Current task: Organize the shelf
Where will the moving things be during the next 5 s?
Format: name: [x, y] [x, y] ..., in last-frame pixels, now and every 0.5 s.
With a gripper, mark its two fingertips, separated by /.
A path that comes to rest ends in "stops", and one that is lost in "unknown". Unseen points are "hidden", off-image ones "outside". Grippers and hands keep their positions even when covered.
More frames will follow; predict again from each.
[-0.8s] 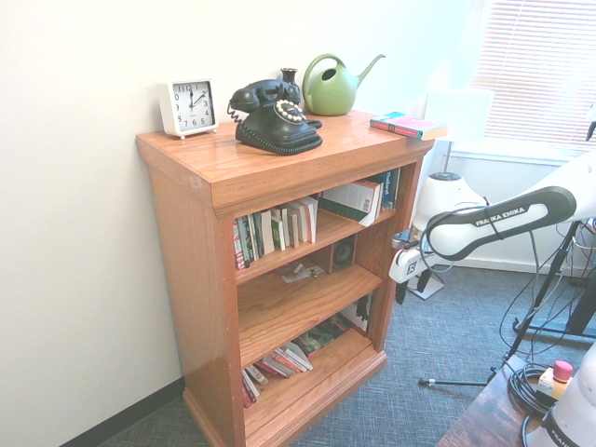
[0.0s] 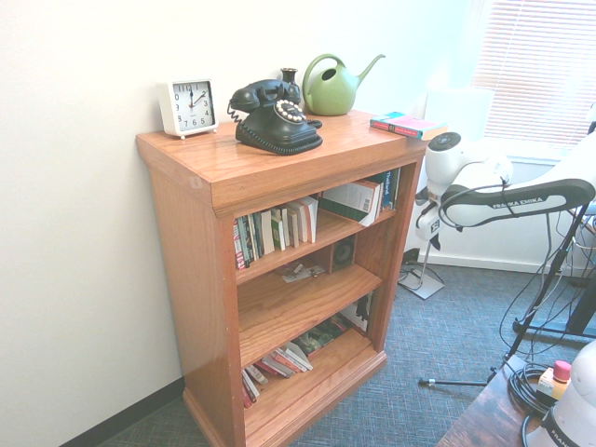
teal and pink book: [408, 126] [408, 126] [408, 126] hidden [408, 126] [408, 126] [408, 126] [408, 126] [408, 126] [407, 153] [406, 181]
robot gripper: [438, 250]/[434, 234] [447, 194]/[444, 172] [445, 156]/[445, 129] [430, 146]/[432, 117] [424, 143]/[425, 115] [419, 142]/[420, 113] [416, 138]/[417, 116] [415, 133]/[416, 122] [415, 132]/[416, 123] [411, 160]/[414, 153] [407, 188]/[413, 182]

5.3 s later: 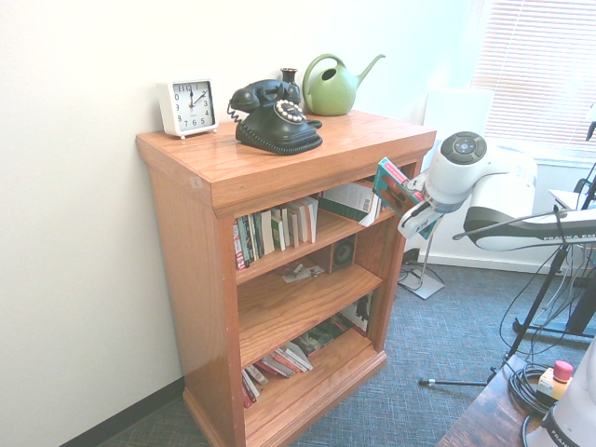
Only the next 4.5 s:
teal and pink book: [406, 197] [385, 218] [369, 226] [357, 227] [346, 227] [334, 222] [330, 221] [329, 216] [323, 218] [321, 219]
robot gripper: [404, 205]/[412, 200] [384, 225]/[392, 220] [369, 233]/[377, 229] [358, 234]/[365, 230] [346, 235]/[354, 231] [334, 227]/[341, 223] [327, 226]/[334, 222] [326, 219]/[333, 215] [319, 219]/[327, 215] [314, 223]/[329, 216]

